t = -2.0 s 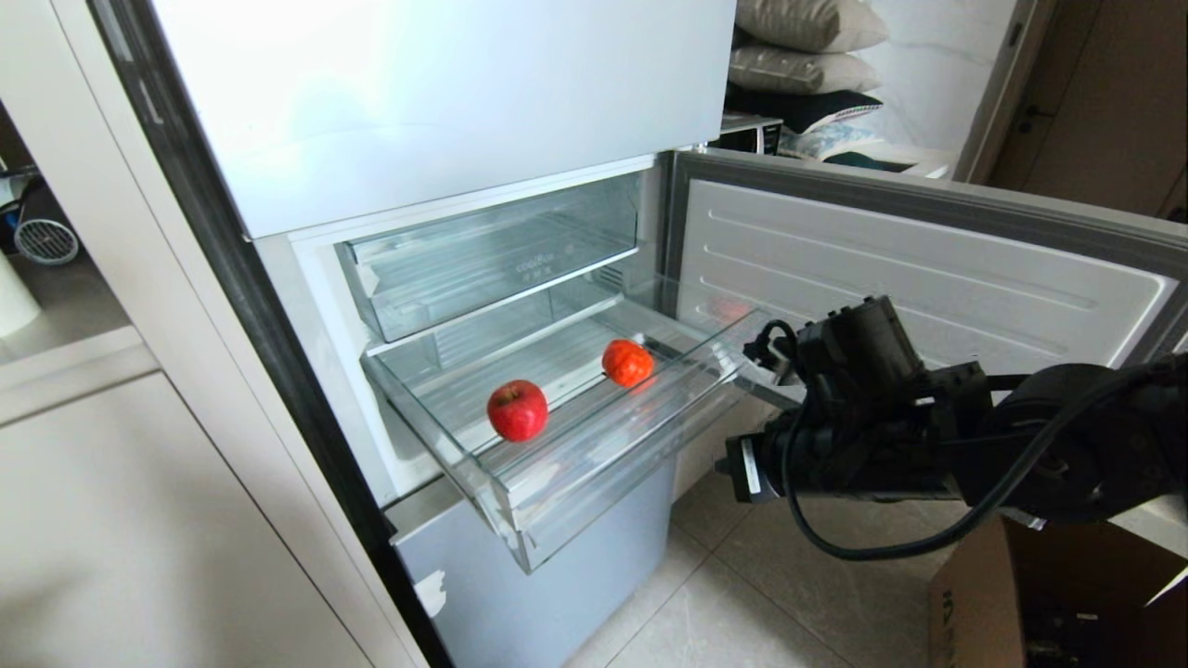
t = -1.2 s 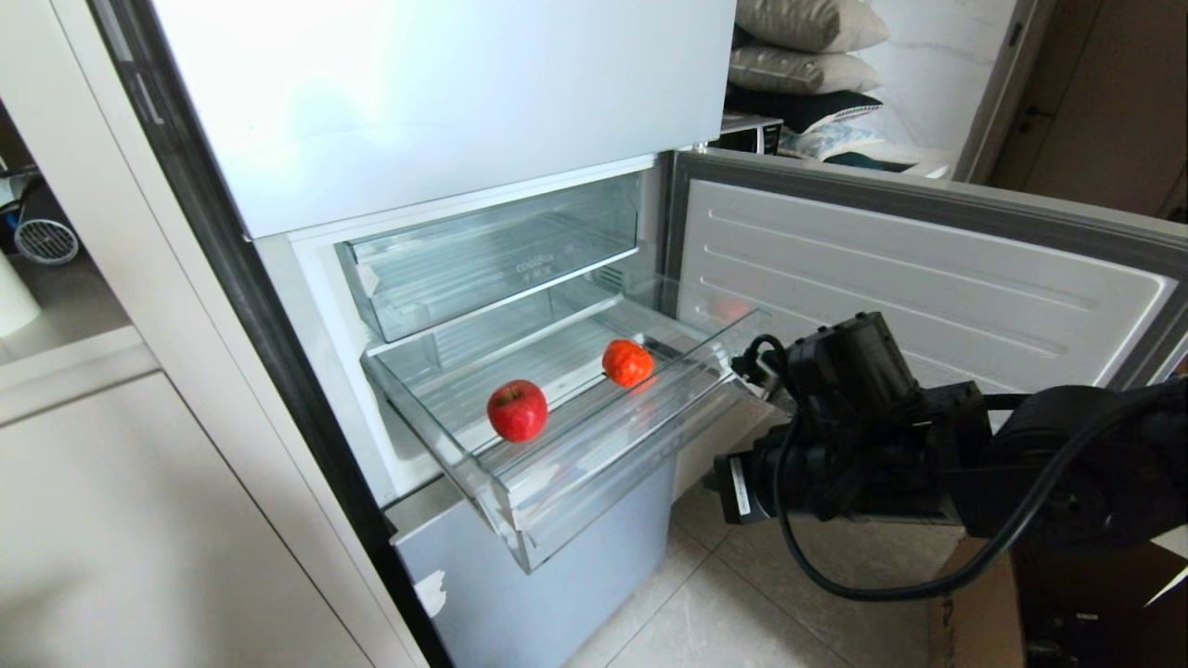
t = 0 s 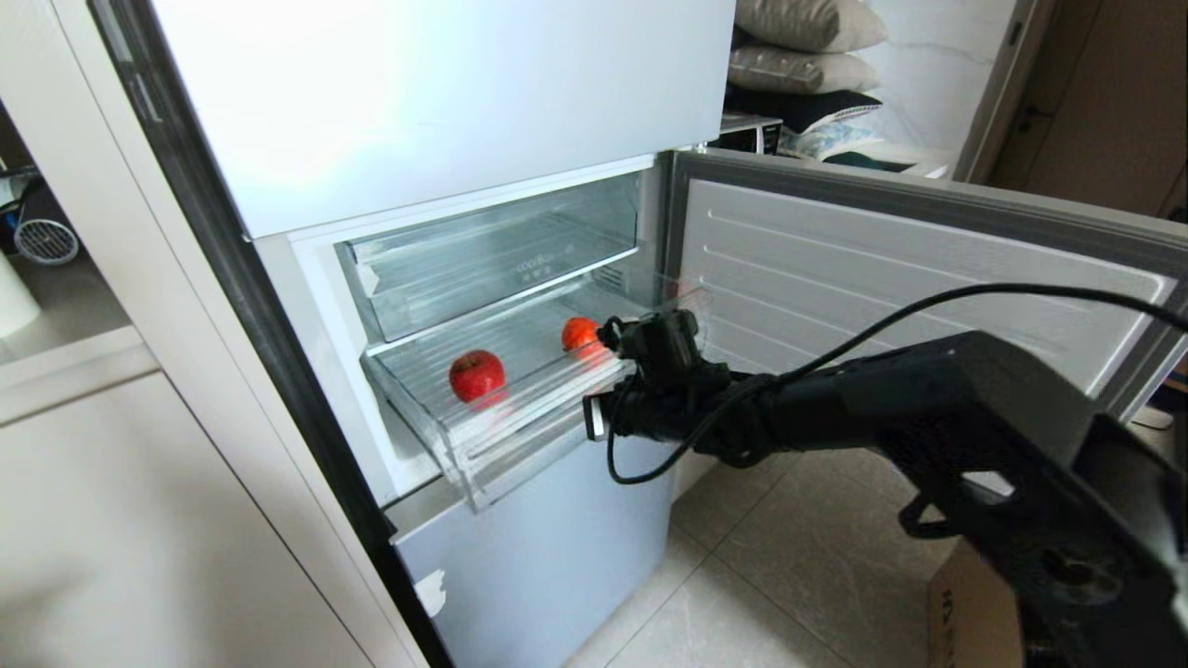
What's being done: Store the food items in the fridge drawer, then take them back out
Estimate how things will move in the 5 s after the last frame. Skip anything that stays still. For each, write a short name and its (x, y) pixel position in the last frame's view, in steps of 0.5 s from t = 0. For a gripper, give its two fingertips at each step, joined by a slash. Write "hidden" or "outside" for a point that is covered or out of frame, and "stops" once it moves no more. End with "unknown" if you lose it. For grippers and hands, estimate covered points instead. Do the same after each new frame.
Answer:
clear plastic fridge drawer: (525, 373) (506, 347) stops
red apple: (477, 377) (441, 344) (433, 337) stops
orange fruit: (585, 338) (539, 313) (532, 308) stops
robot's right gripper: (591, 401)/(593, 401) (581, 430)/(582, 430) (620, 416)/(622, 415) (754, 438)/(756, 437) (1043, 472)/(1046, 472) outside outside outside outside outside outside

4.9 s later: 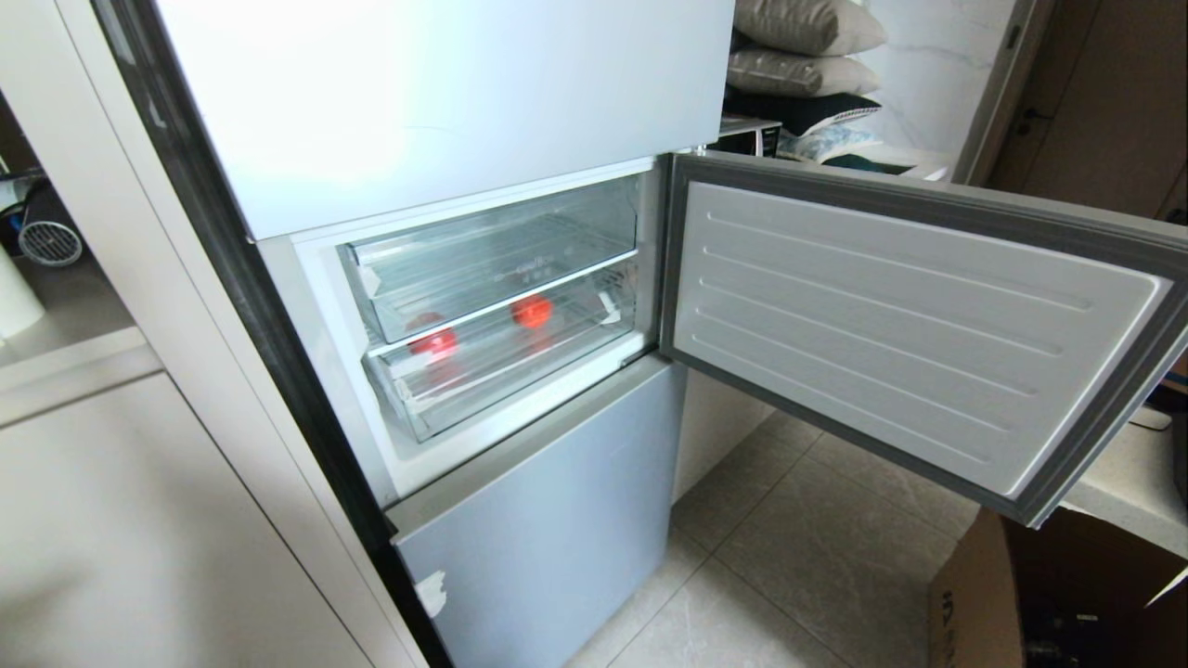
silver fridge door: (913, 315) (913, 315) (913, 315) (913, 315) (913, 315) (913, 317) (913, 336) (907, 356) (893, 375) (877, 386) (827, 399)
robot's right gripper: outside outside outside outside outside (1186, 315)/(1186, 316) (1186, 339)/(1186, 341) outside outside (1064, 328)/(1065, 329) (881, 332)/(882, 333)

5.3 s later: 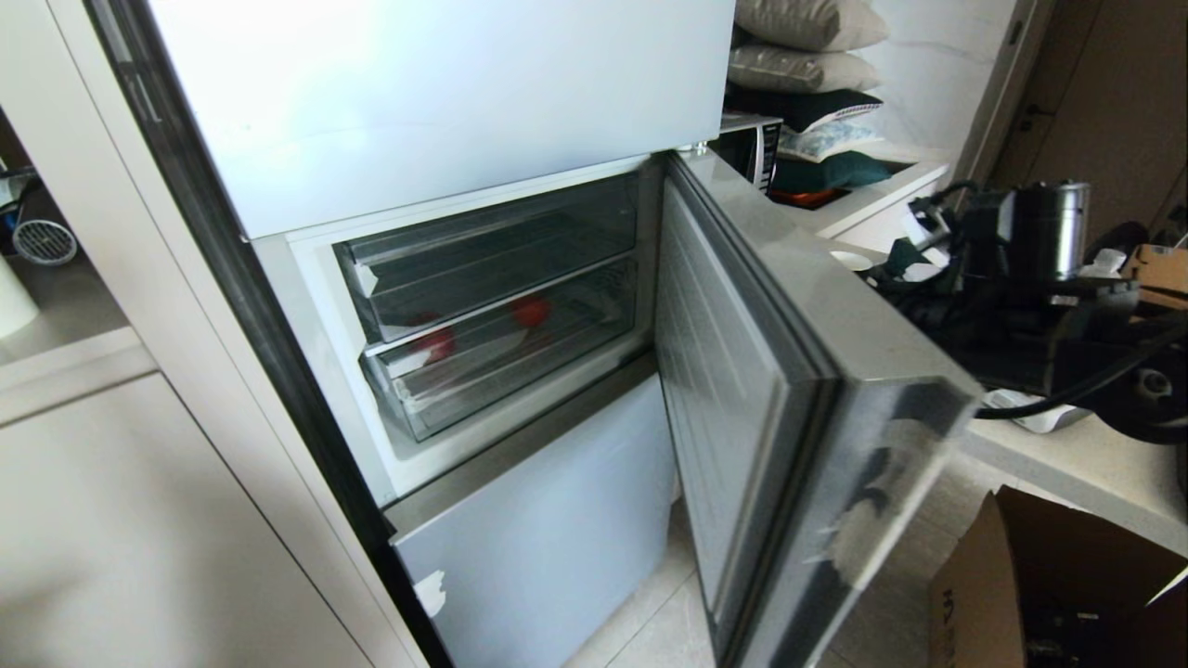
silver fridge door: (780, 408) (536, 359) (505, 341) (494, 330) stops
robot's right gripper: (791, 311)/(793, 312) (587, 278)/(589, 278) (591, 308)/(593, 308) (886, 298)/(888, 299) outside outside outside stops

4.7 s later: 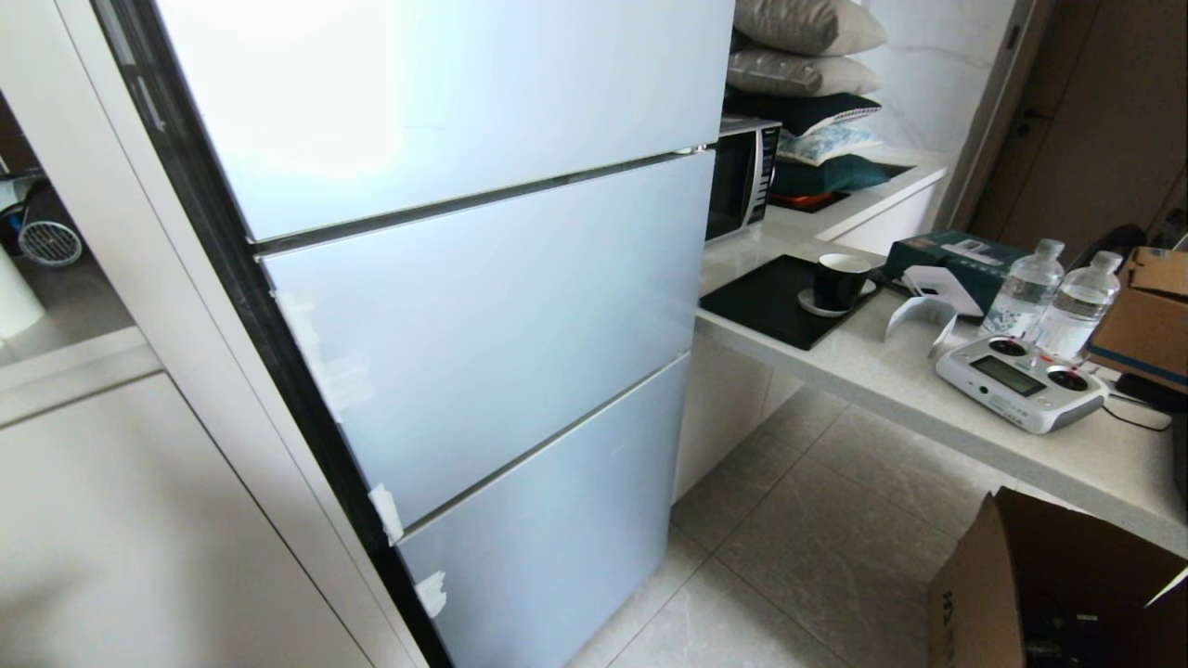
robot's left gripper: outside outside outside (14, 656)/(17, 657) (201, 469)/(205, 468) (221, 368)/(225, 366) (251, 332)/(255, 330) (281, 319)/(285, 317) (296, 321)/(300, 319) (320, 329)/(323, 328) (347, 349)/(350, 348)

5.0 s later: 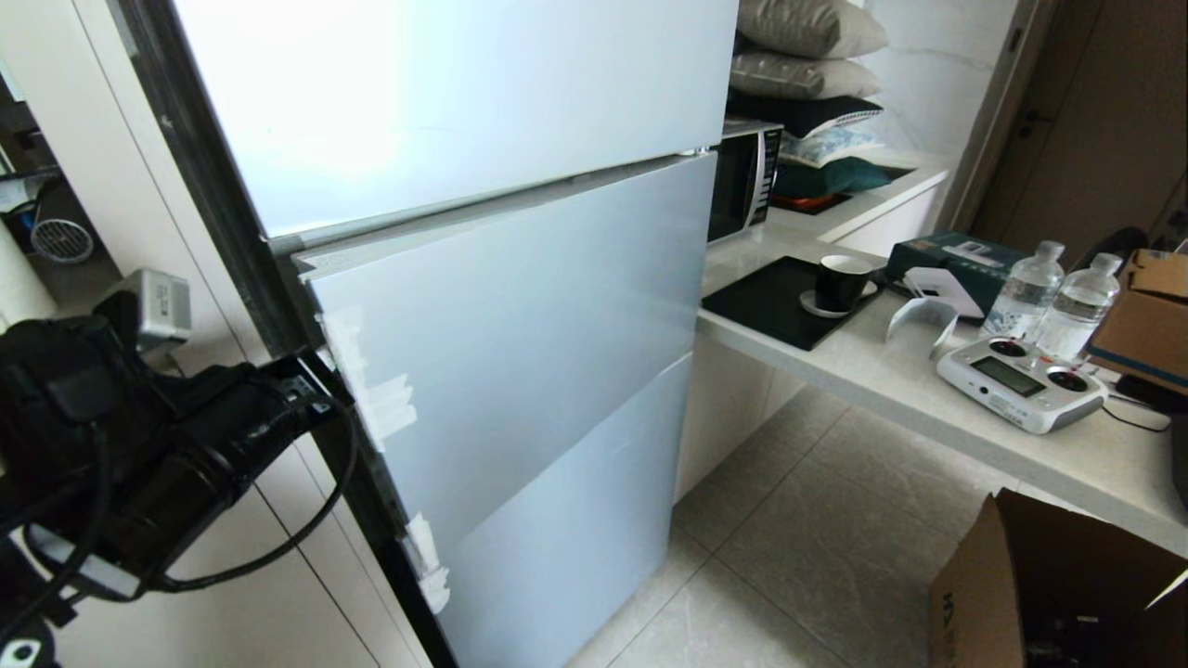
clear plastic fridge drawer: hidden hidden (501, 341) (501, 341) (501, 341) (501, 341) (501, 341) (506, 341) (519, 340) (532, 338) (647, 342)
silver fridge door: (509, 341) (522, 355) (624, 395) (843, 387) (910, 343) (911, 339) (912, 335) (917, 334) (930, 339) (943, 344) (1012, 360)
red apple: hidden hidden (433, 336) (433, 336) (433, 336) (433, 336) (433, 336) (436, 335) (448, 333) (460, 331) (563, 327)
orange fruit: hidden hidden (531, 308) (531, 308) (531, 308) (531, 308) (531, 308) (535, 308) (547, 307) (558, 306) (664, 312)
robot's left gripper: (347, 349)/(350, 348) (367, 362)/(370, 361) (362, 431)/(364, 432) (171, 495)/(173, 496) outside outside outside outside outside outside outside

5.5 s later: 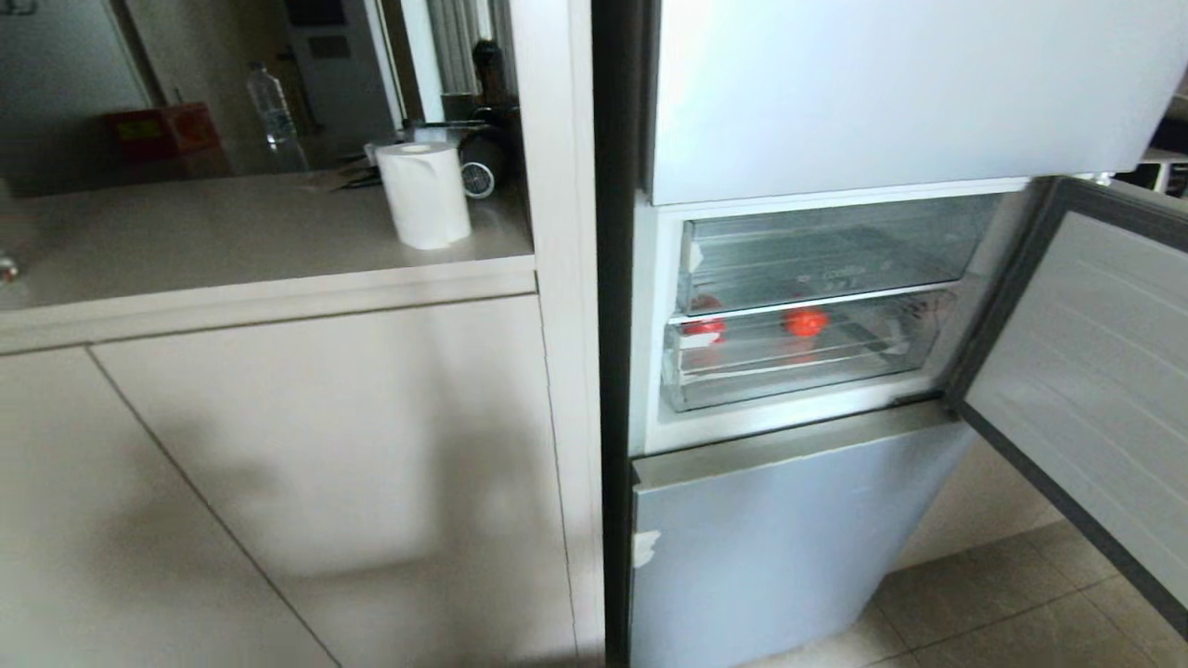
clear plastic fridge drawer: (802, 349) (874, 363) (947, 378) (995, 388) stops
silver fridge door: (1104, 380) (1132, 419) (1159, 457) (1177, 482) stops
red apple: (702, 323) (762, 331) (823, 340) (863, 345) stops
orange fruit: (806, 319) (875, 334) (943, 350) (989, 360) stops
robot's right gripper: outside outside outside outside (1009, 415)/(1011, 415) (958, 452)/(960, 453) (920, 436)/(922, 436) (899, 412)/(901, 412) (878, 415)/(880, 415) (853, 414)/(890, 414) (829, 395)/(887, 396)

